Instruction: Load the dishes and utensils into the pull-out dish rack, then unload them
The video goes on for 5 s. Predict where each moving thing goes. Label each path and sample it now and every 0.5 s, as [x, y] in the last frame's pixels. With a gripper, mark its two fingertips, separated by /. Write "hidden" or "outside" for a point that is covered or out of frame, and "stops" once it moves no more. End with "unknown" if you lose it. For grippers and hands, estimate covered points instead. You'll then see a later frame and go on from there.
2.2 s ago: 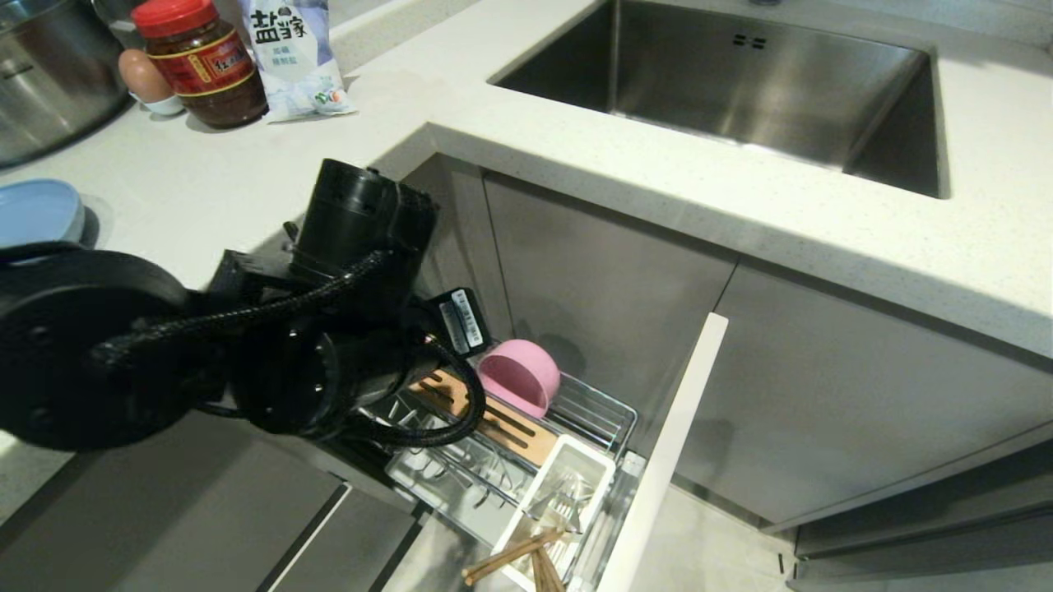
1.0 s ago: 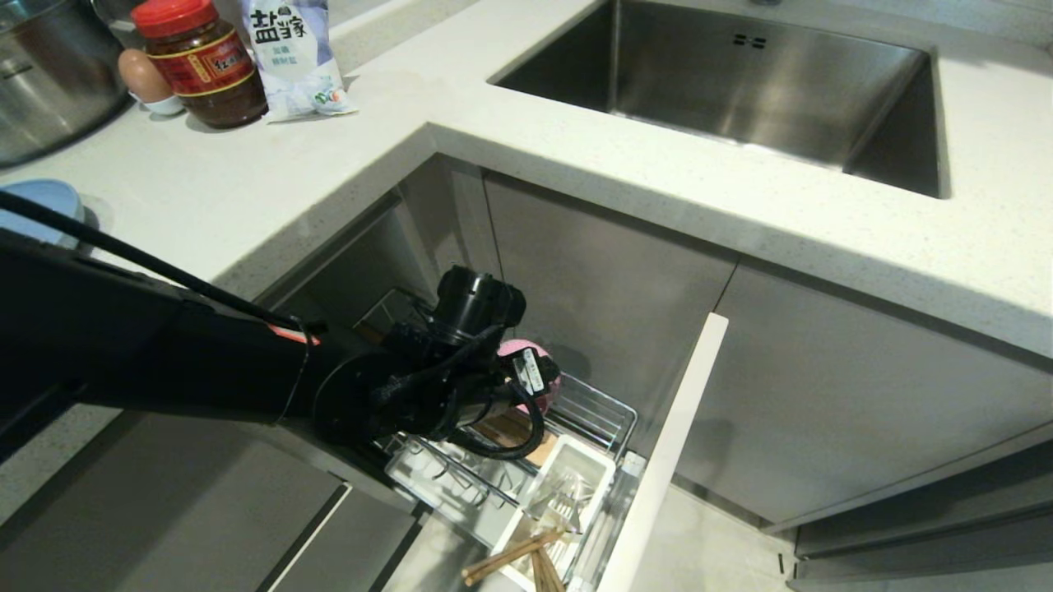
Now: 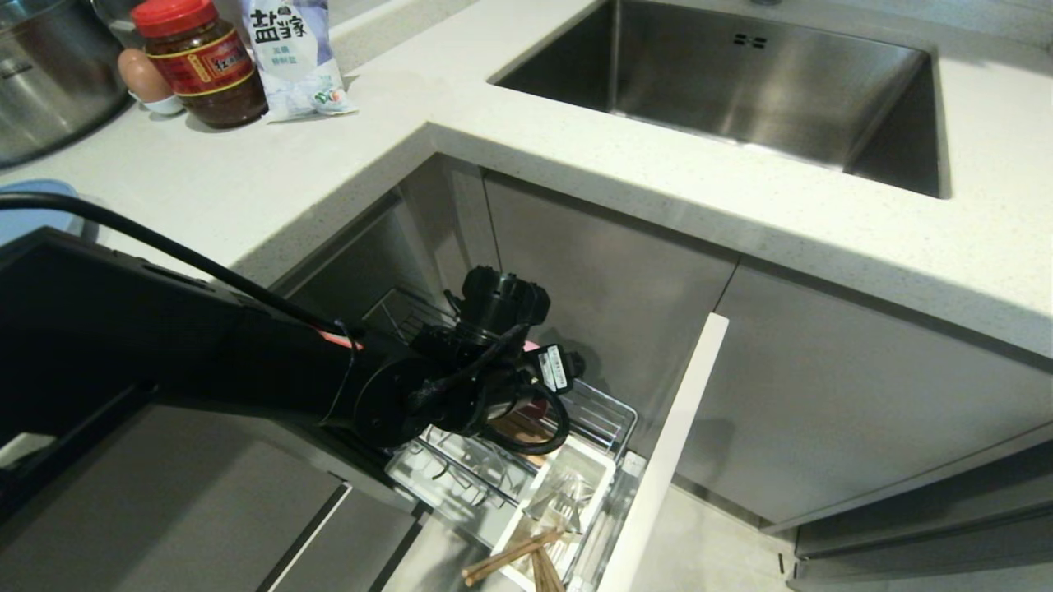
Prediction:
pink bowl: [518, 378] [518, 378] [518, 378] [518, 378] [510, 364] [483, 319] [404, 227] [199, 88] hidden hidden hidden
robot's left gripper: [509, 378]/[582, 360] [508, 374]/[582, 359] [524, 373]/[563, 366] [544, 372]/[546, 371] [540, 357]/[542, 357] [529, 321]/[530, 320] [475, 226]/[477, 226] [245, 44]/[247, 43] outside outside outside

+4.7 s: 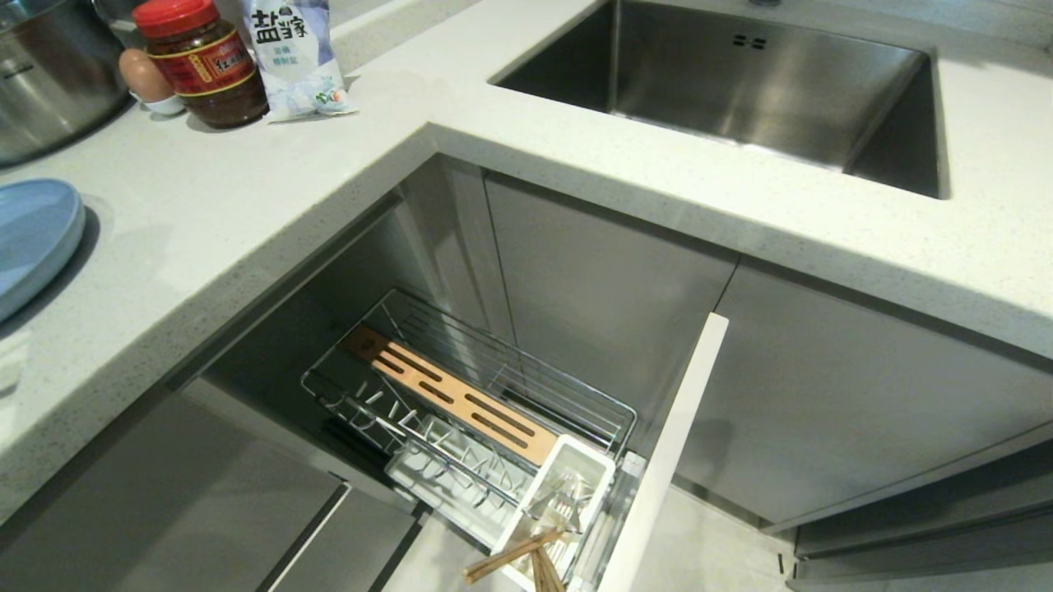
robot's left gripper: outside outside outside outside outside outside outside outside outside outside [192, 211]/[193, 210]

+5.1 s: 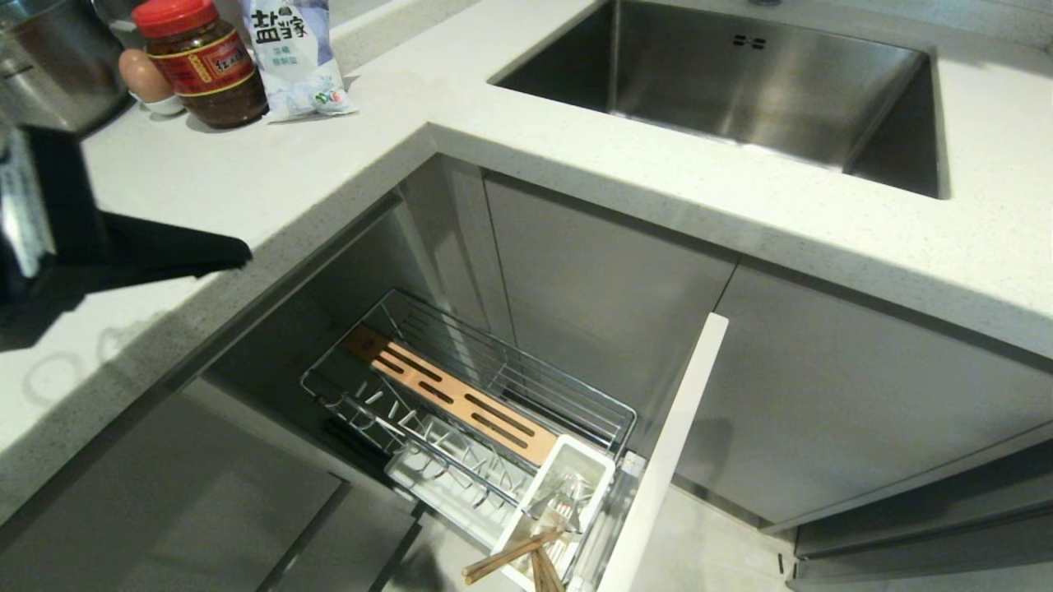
robot's left gripper: [229, 243]/[231, 242] [397, 380]/[398, 379] [474, 461]/[520, 443] [499, 499]/[576, 473] [509, 507]/[591, 480] [513, 501]/[596, 471] [518, 504]/[602, 474] [548, 502]/[578, 491] [561, 500]/[562, 499] [555, 515]/[567, 511] [539, 529]/[600, 513]

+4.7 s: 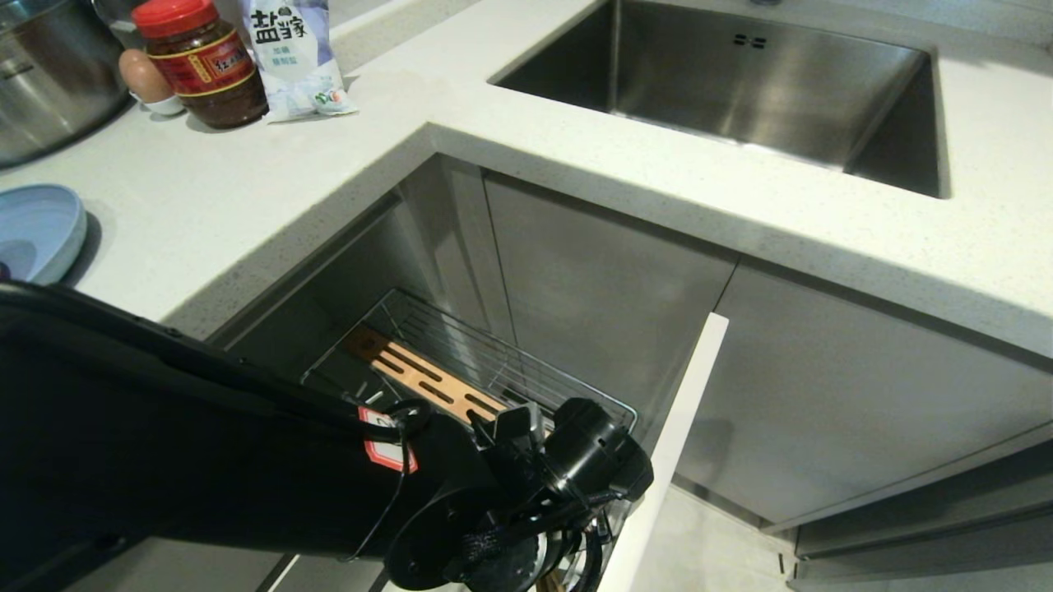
metal fork: hidden hidden hidden hidden hidden hidden hidden hidden hidden [530, 483] [504, 436]
robot's left gripper: [549, 519]/[582, 510] [538, 538]/[607, 520] [528, 547]/[611, 526] [551, 541]/[588, 533] [565, 538]/[573, 536] [555, 521]/[560, 521] [545, 514]/[550, 513] [530, 511]/[535, 510] [521, 509]/[526, 509] [514, 506]/[520, 506] [487, 484]/[494, 483]

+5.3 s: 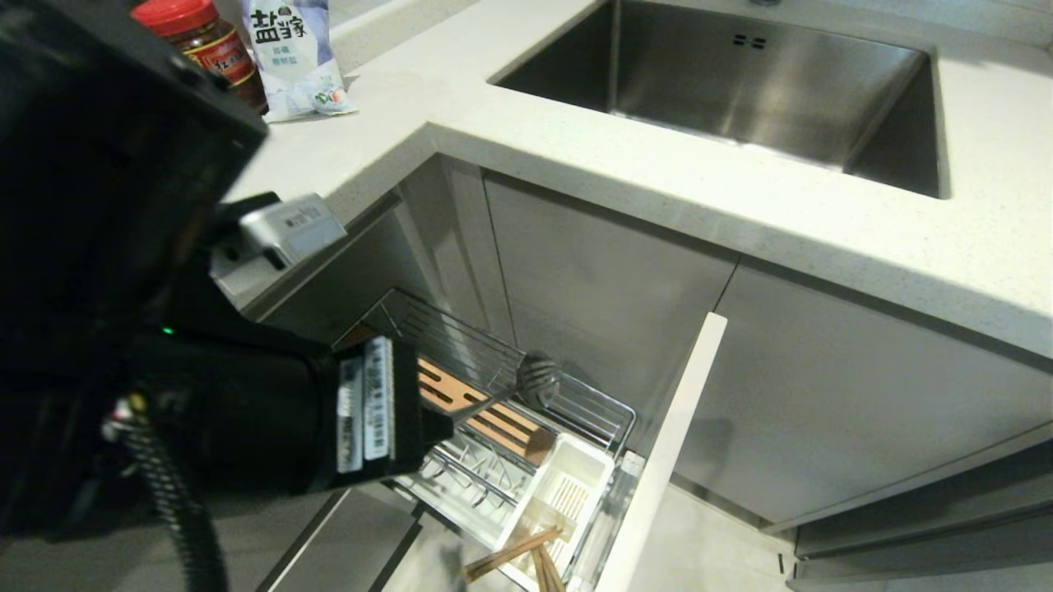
pink bowl: hidden hidden hidden hidden hidden hidden hidden [0, 271] [0, 258] [0, 241] [5, 240]
robot's left gripper: [438, 427]/[445, 425] [257, 267]/[262, 263] outside outside outside outside outside outside outside outside outside

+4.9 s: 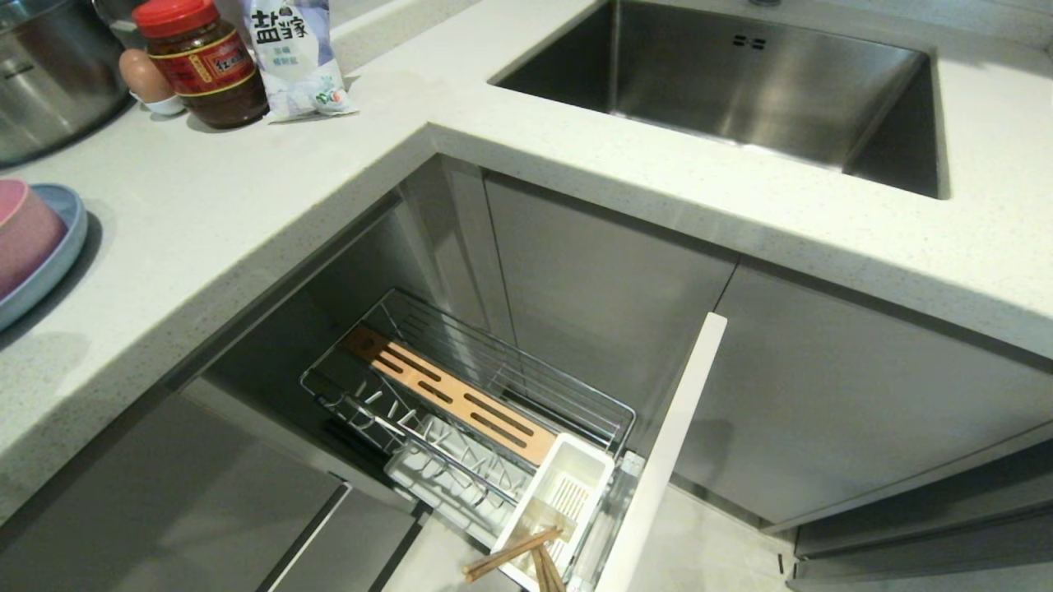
robot's left gripper: outside outside outside outside outside outside outside [208, 195]/[210, 194] [339, 365]/[342, 365] [365, 487]/[433, 508] [355, 558]/outside

